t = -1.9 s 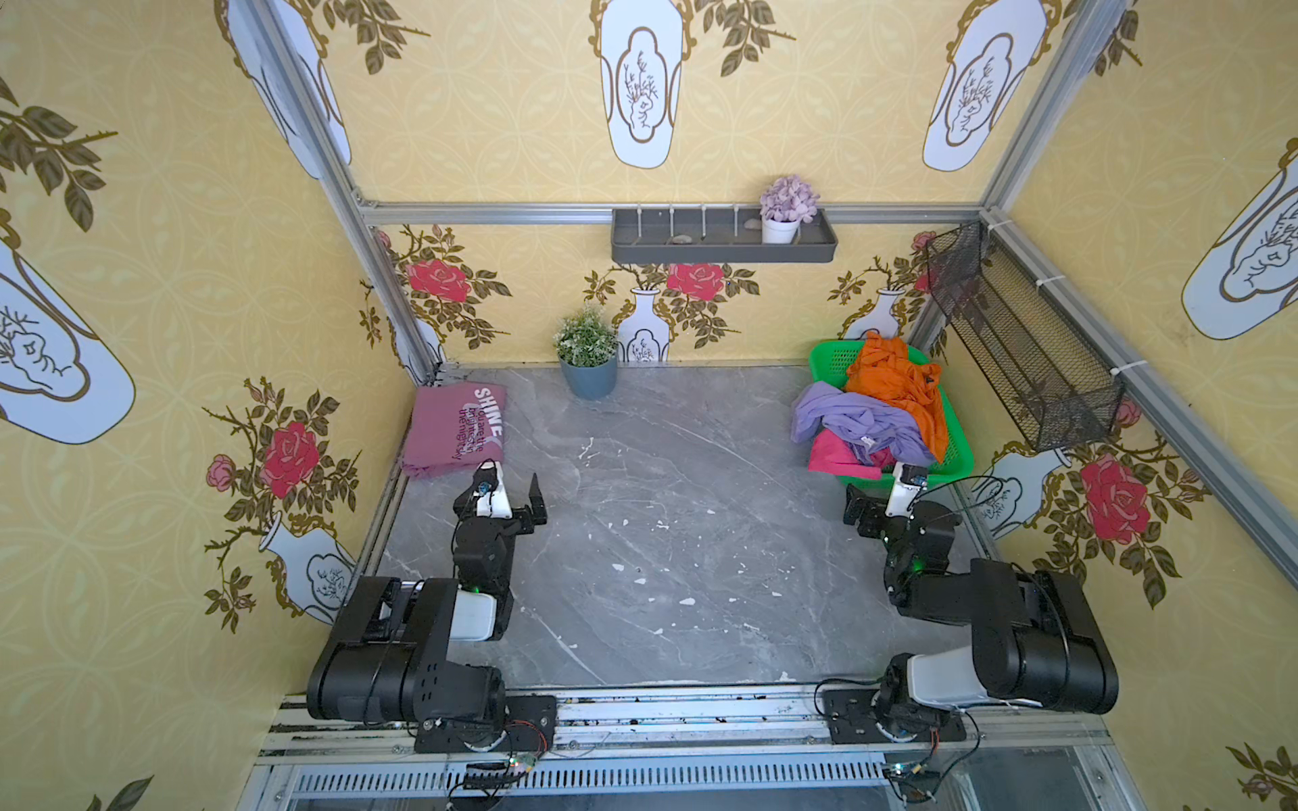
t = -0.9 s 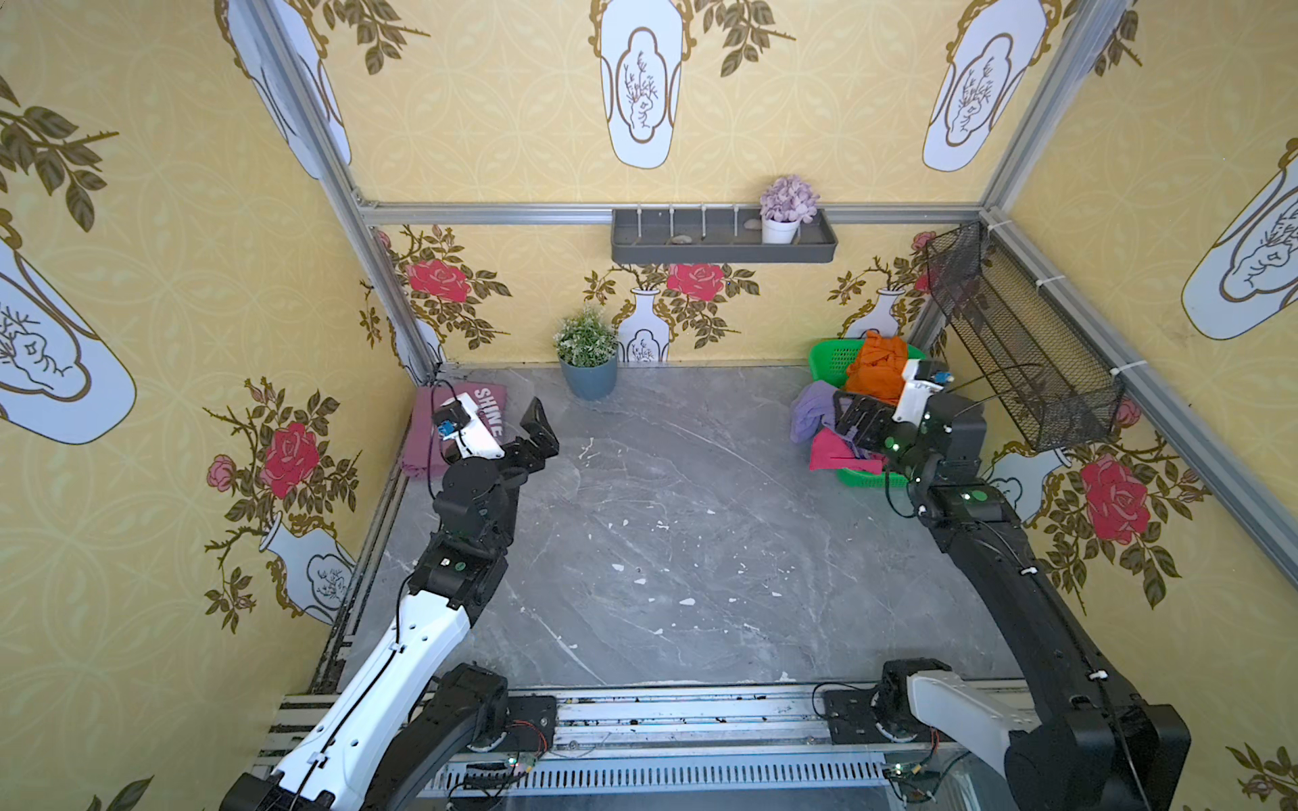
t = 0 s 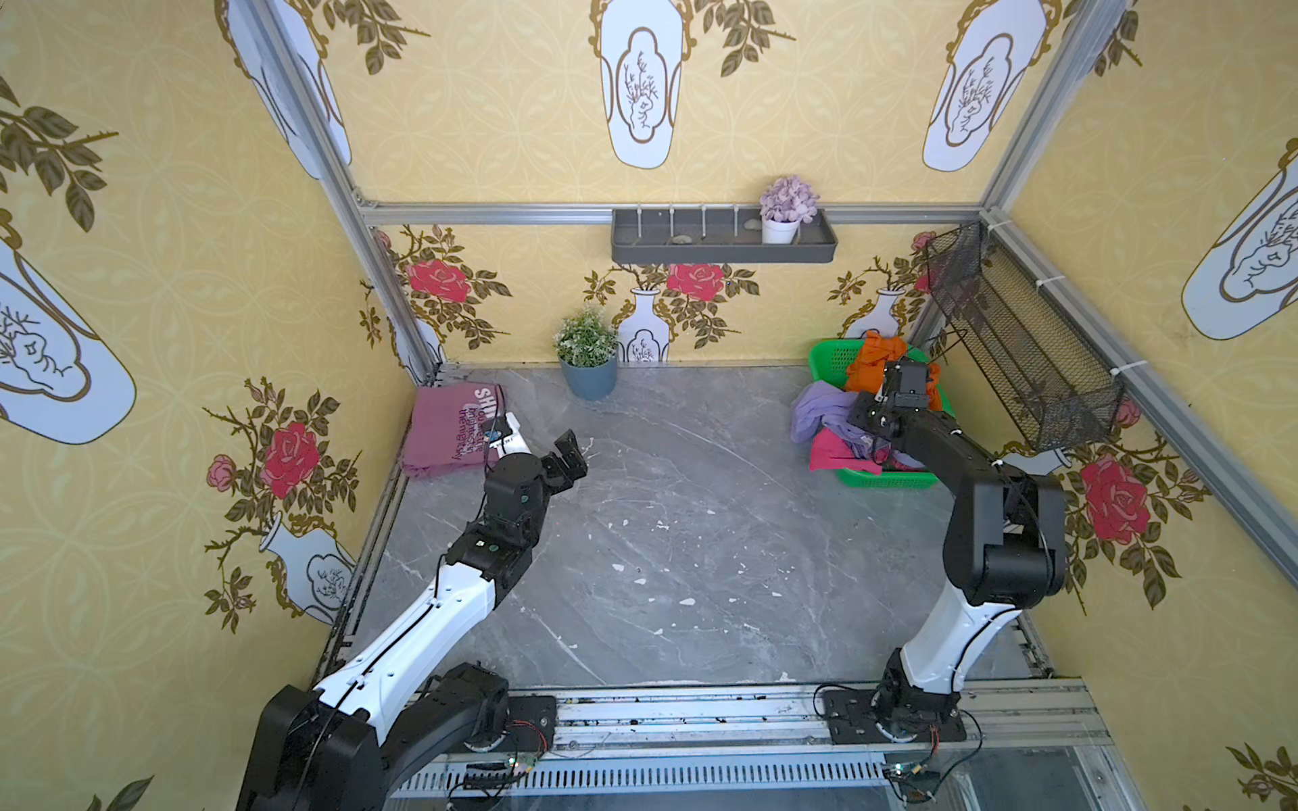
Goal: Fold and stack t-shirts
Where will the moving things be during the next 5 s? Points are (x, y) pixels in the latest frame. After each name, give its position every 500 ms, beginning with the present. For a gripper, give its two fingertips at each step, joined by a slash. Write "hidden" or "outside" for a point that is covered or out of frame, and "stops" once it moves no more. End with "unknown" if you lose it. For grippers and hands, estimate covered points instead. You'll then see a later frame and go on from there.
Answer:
purple t-shirt: (856, 424) (767, 369) (696, 440) (679, 481) stops
robot's left gripper: (524, 452)/(572, 432) (520, 465)/(568, 446) (505, 462)/(555, 441) (525, 479)/(572, 462) (518, 481)/(550, 465) (545, 468)/(547, 468) (532, 475)/(533, 474) (525, 476)/(527, 476) (517, 483)/(535, 472) stops
robot's right gripper: (855, 406)/(875, 415) (740, 328)/(741, 328) (787, 417)/(807, 420) (790, 440)/(840, 448) (766, 562)/(807, 575) (724, 588)/(762, 598) (731, 577)/(731, 577) (681, 608)/(717, 610) (779, 578)/(813, 589) (766, 575)/(777, 579) (778, 569)/(778, 569)

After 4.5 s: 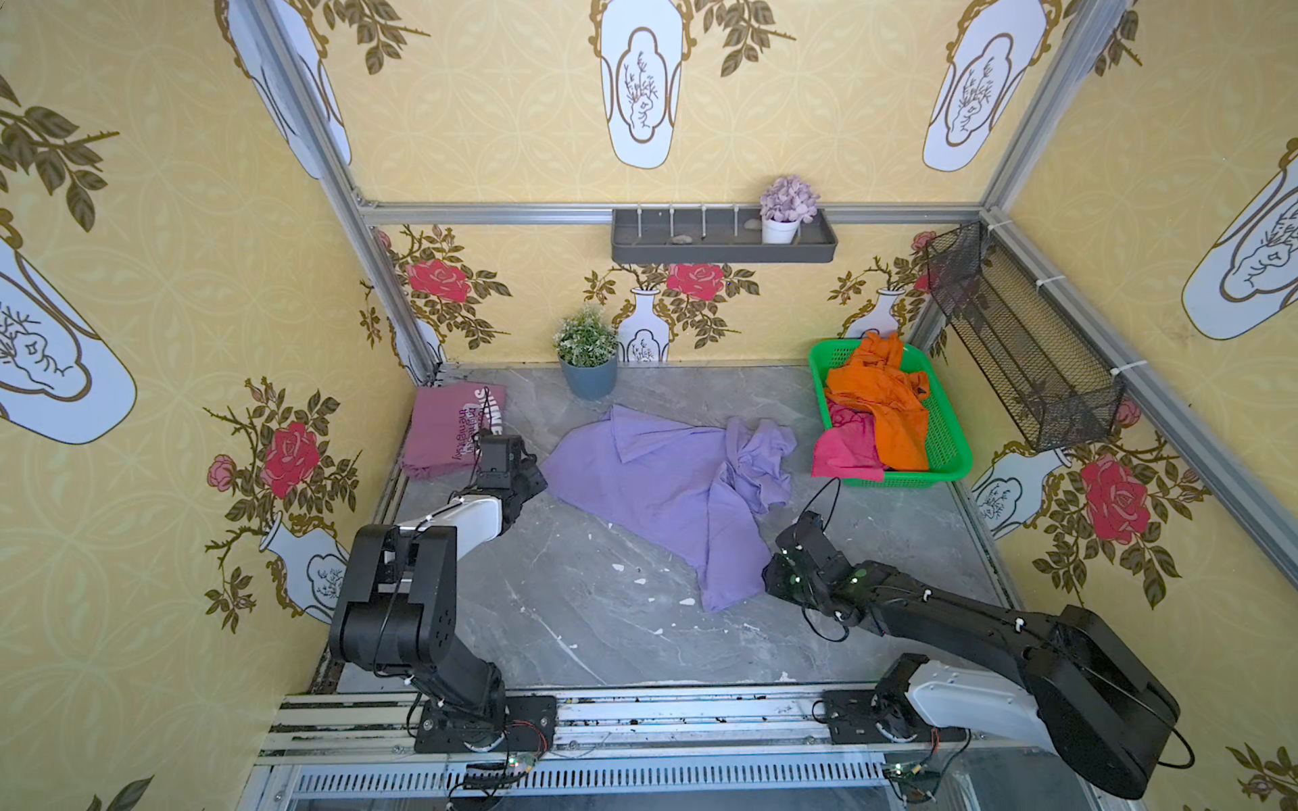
purple t-shirt: (679, 487) (679, 487) (681, 489) (638, 500) (621, 517) (672, 524) (649, 515) (647, 551) (646, 590) (649, 549) (649, 535)
robot's left gripper: (516, 482)/(533, 470) (519, 485)/(543, 470) (542, 471)/(543, 470) (466, 386)/(467, 385) (388, 398)/(389, 396) (414, 437)/(415, 436) (372, 419)/(373, 419) (317, 425)/(318, 424) (480, 446)/(482, 446) (505, 456)/(507, 455) (505, 413)/(511, 408)
robot's right gripper: (764, 574)/(779, 579) (775, 567)/(775, 567) (785, 567)/(785, 567) (792, 451)/(792, 451) (858, 386)/(859, 386) (927, 392)/(928, 392) (986, 374)/(986, 374) (1049, 393)/(1049, 393) (818, 409)/(818, 409) (789, 424)/(789, 424) (769, 373)/(779, 375)

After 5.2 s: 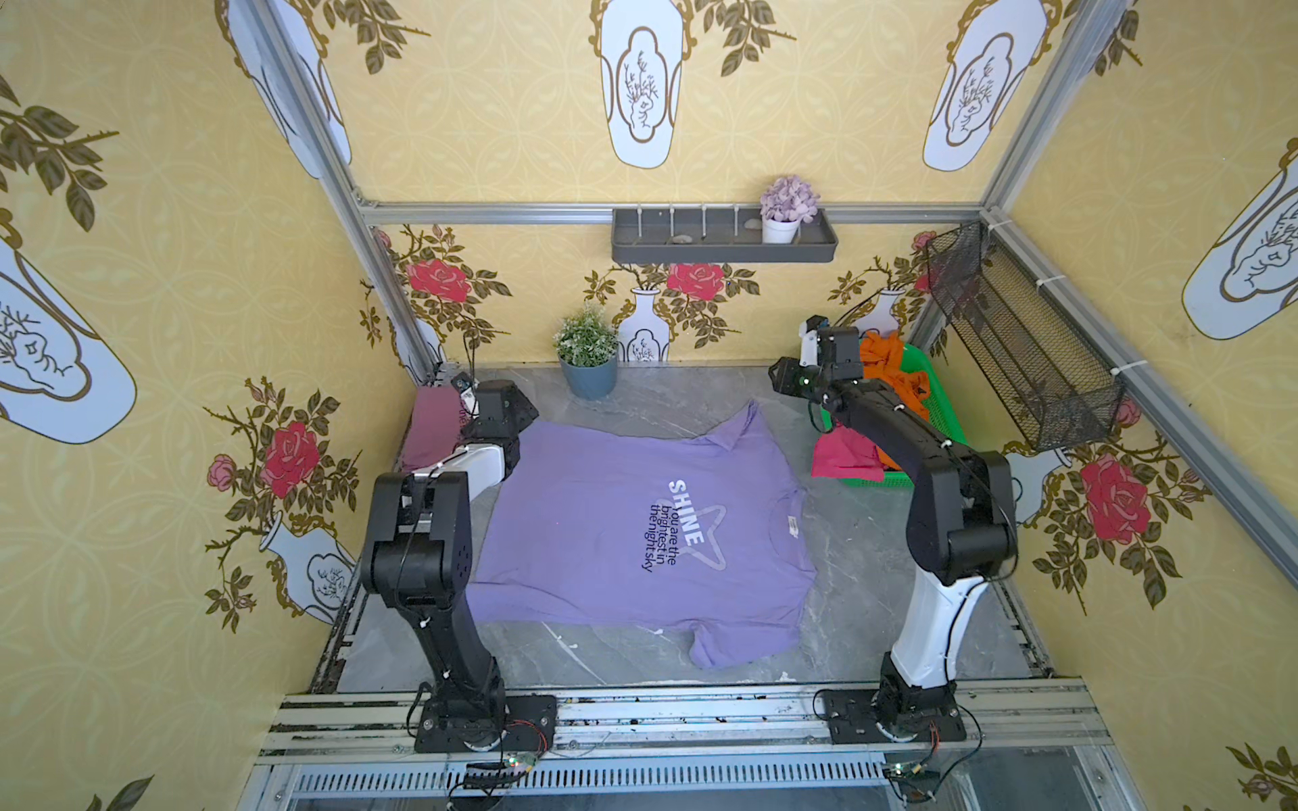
purple t-shirt: (649, 529) (649, 529) (649, 529) (649, 499) stops
robot's left gripper: (482, 422)/(516, 396) (503, 492)/(551, 466) (549, 512)/(550, 512) (553, 492)/(554, 491) (535, 492)/(580, 471) (523, 508)/(570, 486) (523, 507)/(571, 485) (492, 522)/(540, 494) (477, 528)/(526, 497) (476, 545)/(523, 511) (490, 588)/(525, 556)
robot's right gripper: (769, 369)/(788, 372) (765, 515)/(785, 519) (780, 567)/(780, 567) (781, 500)/(788, 504) (790, 576)/(808, 585) (768, 571)/(769, 572) (751, 484)/(772, 493) (802, 561)/(819, 571) (771, 547)/(785, 556) (791, 549)/(792, 550) (794, 541)/(794, 541)

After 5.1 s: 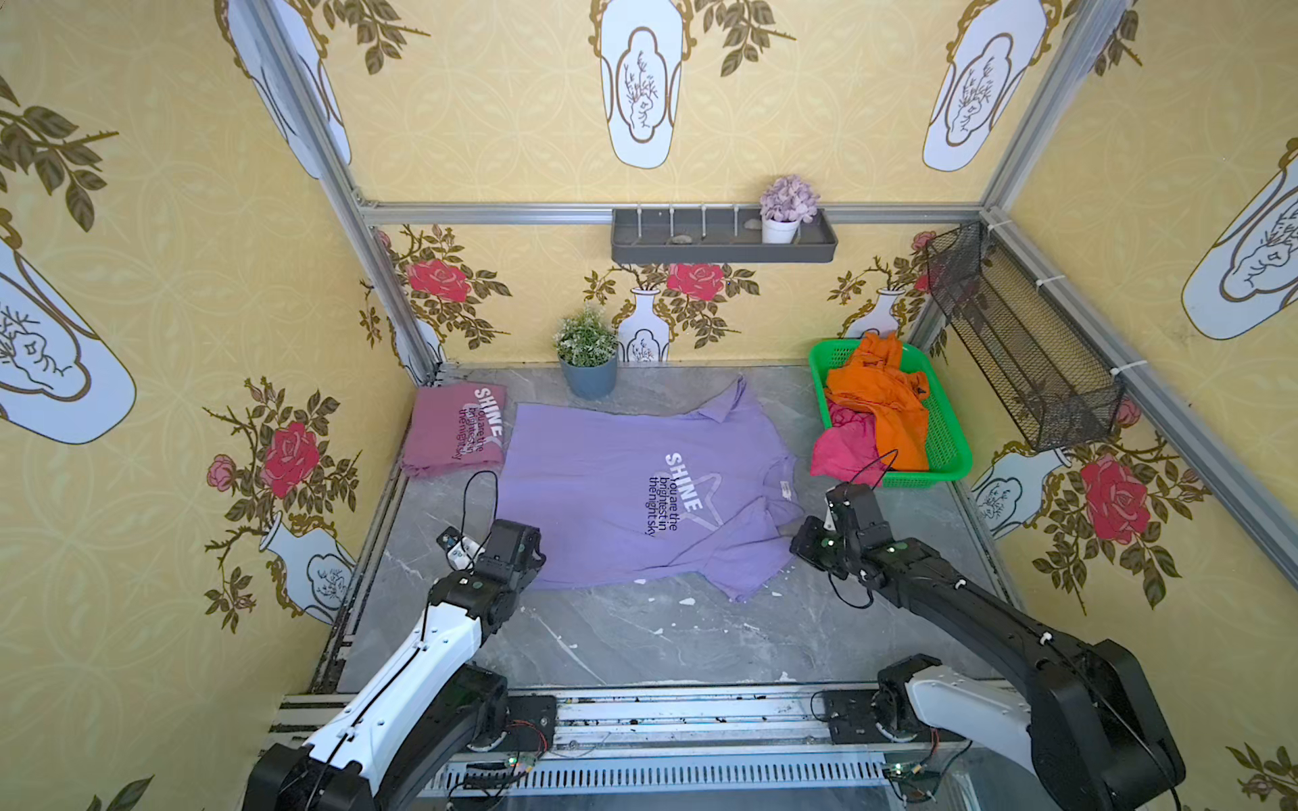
robot's left gripper: (483, 594)/(517, 559) (475, 594)/(498, 562) (492, 555)/(493, 554) (483, 559)/(484, 558) (478, 547)/(479, 545) (480, 520)/(480, 519) (490, 505)/(491, 503) (499, 492)/(499, 491) (492, 509)/(516, 475) (485, 514)/(515, 475) (482, 516)/(513, 477)
robot's right gripper: (794, 541)/(794, 541) (794, 540)/(794, 541) (799, 531)/(799, 531) (825, 551)/(825, 551) (834, 563)/(835, 563) (809, 513)/(809, 513) (792, 489)/(793, 489) (791, 472)/(791, 472) (779, 458)/(779, 458) (762, 447)/(762, 447) (747, 451)/(761, 455)

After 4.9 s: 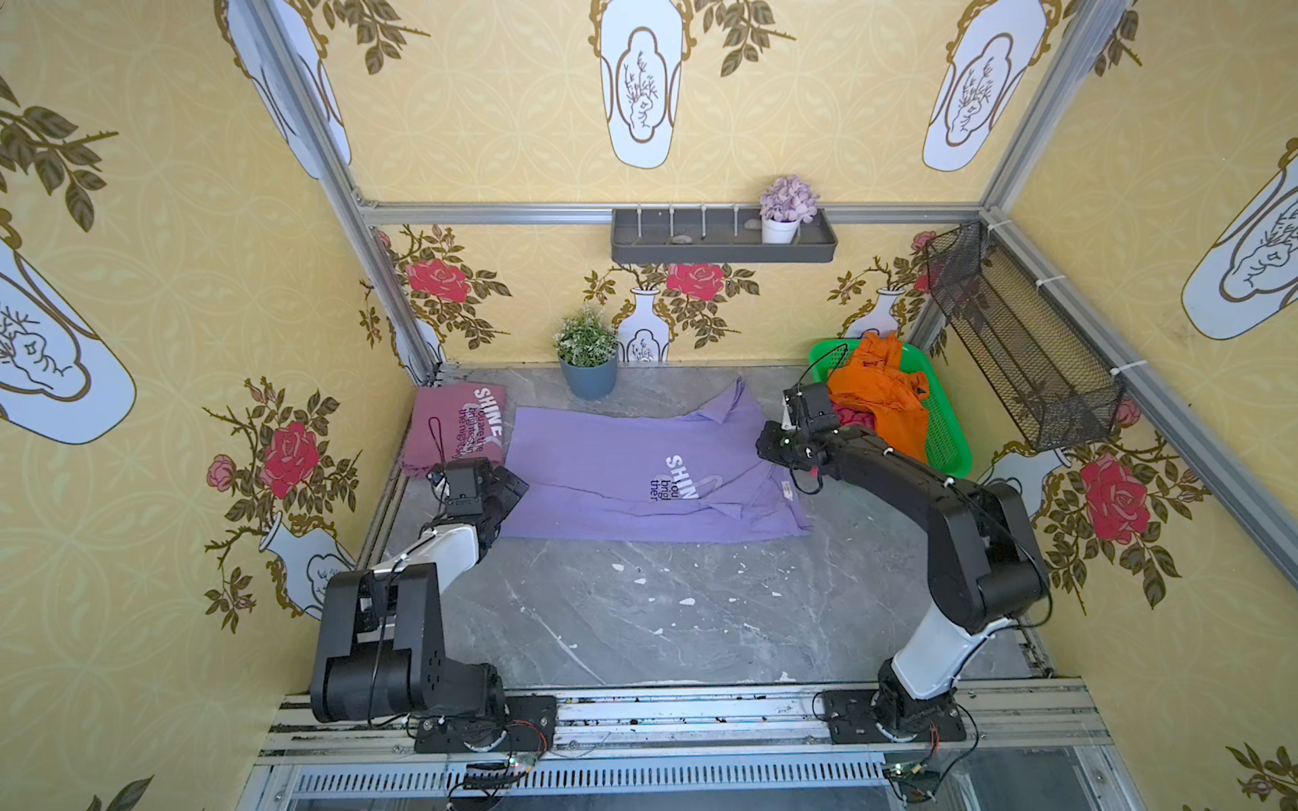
purple t-shirt: (649, 474) (649, 474) (649, 474) (649, 474) (649, 474) (650, 483) (657, 511) (661, 525) stops
robot's left gripper: (483, 517)/(513, 478) (475, 512)/(510, 474) (476, 514)/(512, 477) (474, 534)/(511, 497) (481, 539)/(517, 503) (508, 526)/(510, 525) (505, 558)/(507, 556) (472, 577)/(508, 531) (499, 491)/(536, 459) (494, 475)/(530, 445) (496, 476)/(532, 446)
robot's right gripper: (757, 443)/(770, 447) (733, 506)/(744, 509) (714, 451)/(724, 454) (789, 507)/(801, 512) (794, 518)/(807, 525) (796, 532)/(796, 532) (815, 565)/(815, 566) (823, 546)/(848, 563) (758, 428)/(777, 435) (742, 423)/(757, 429) (743, 412)/(747, 413)

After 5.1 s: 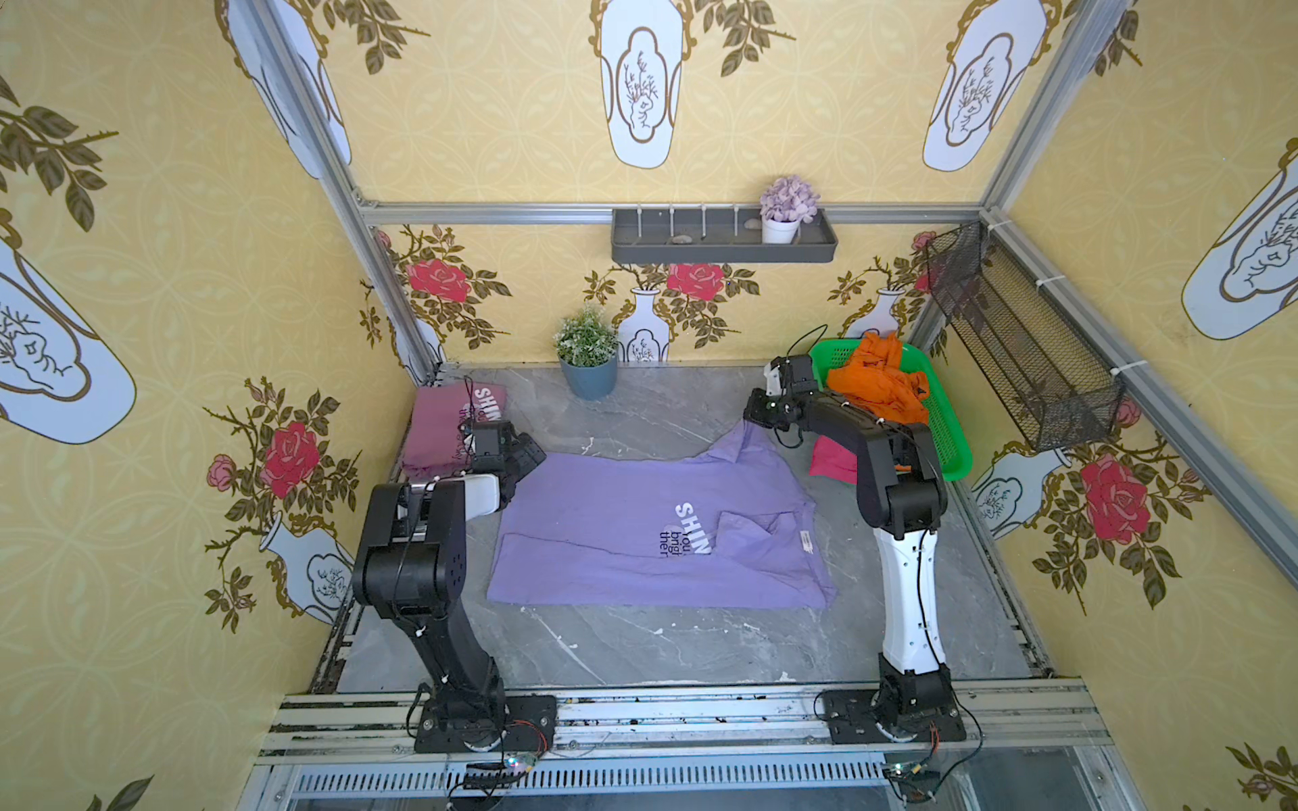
purple t-shirt: (661, 525) (661, 525) (661, 525) (661, 525) (661, 527) (661, 527) (660, 537) (659, 546) (655, 551) (644, 556) (643, 556)
robot's left gripper: (495, 474)/(530, 445) (503, 459)/(532, 435) (504, 474)/(532, 450) (529, 454)/(529, 453) (517, 464)/(518, 463) (516, 449)/(517, 448) (513, 456)/(514, 455) (513, 482)/(514, 481) (507, 512)/(534, 491) (495, 518)/(533, 489) (484, 514)/(524, 484)
robot's right gripper: (745, 410)/(745, 410) (748, 415)/(748, 415) (751, 418)/(752, 418) (754, 414)/(754, 414) (758, 417)/(758, 417) (765, 423)/(766, 423) (776, 443)/(777, 443) (797, 507)/(798, 507) (785, 533)/(786, 533) (783, 574)/(784, 575) (774, 555)/(792, 561)

